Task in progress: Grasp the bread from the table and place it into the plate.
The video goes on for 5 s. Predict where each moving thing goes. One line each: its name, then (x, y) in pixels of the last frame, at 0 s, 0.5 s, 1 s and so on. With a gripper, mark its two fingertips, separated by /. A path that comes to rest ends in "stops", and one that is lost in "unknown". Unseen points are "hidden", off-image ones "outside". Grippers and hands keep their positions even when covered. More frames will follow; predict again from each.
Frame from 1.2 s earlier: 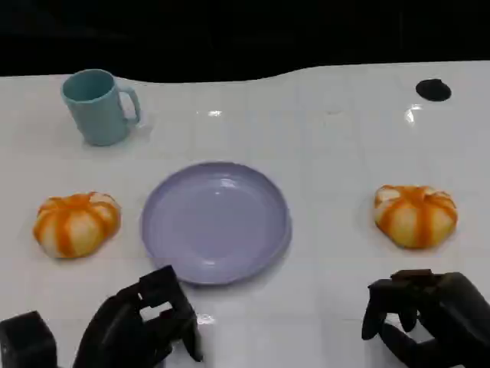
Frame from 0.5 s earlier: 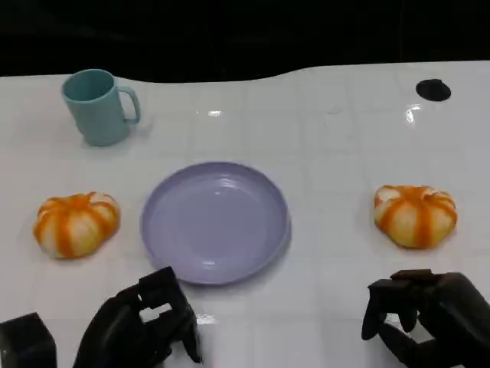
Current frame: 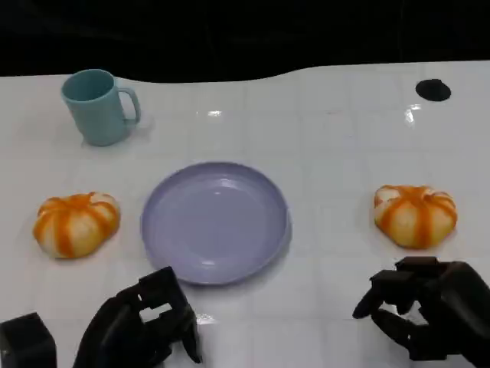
orange-striped bread roll: (415, 216) (415, 216) (415, 216) (415, 216) (415, 216) (415, 216) (416, 214) (417, 210) (405, 201) (351, 190) (271, 186)
right gripper: (373, 312)/(354, 317) (381, 286)/(349, 256) (397, 284)/(364, 215) (413, 272)/(379, 192) (407, 267)/(373, 190) (403, 260)/(369, 187) (405, 250)/(378, 185) (403, 245)/(382, 199) (387, 237)/(373, 202) (335, 229)/(322, 196) (258, 227)/(244, 192)

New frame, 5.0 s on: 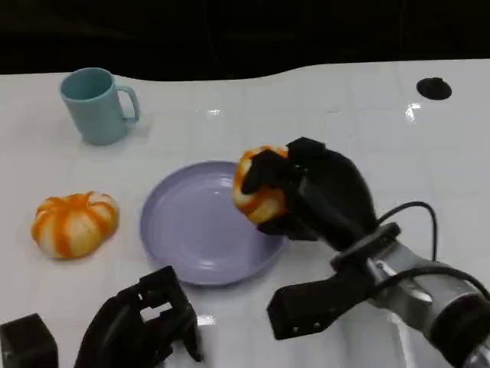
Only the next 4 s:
orange-striped bread roll: (271, 186) (243, 206) (227, 220) (214, 231) stops
right gripper: (258, 227)/(244, 192) (235, 247)/(218, 216) (227, 248)/(202, 197) (224, 250)/(192, 184) (243, 256)/(211, 198) (287, 254)/(262, 231) (333, 282)/(313, 273) (380, 311)/(364, 316) (376, 322)/(361, 328)

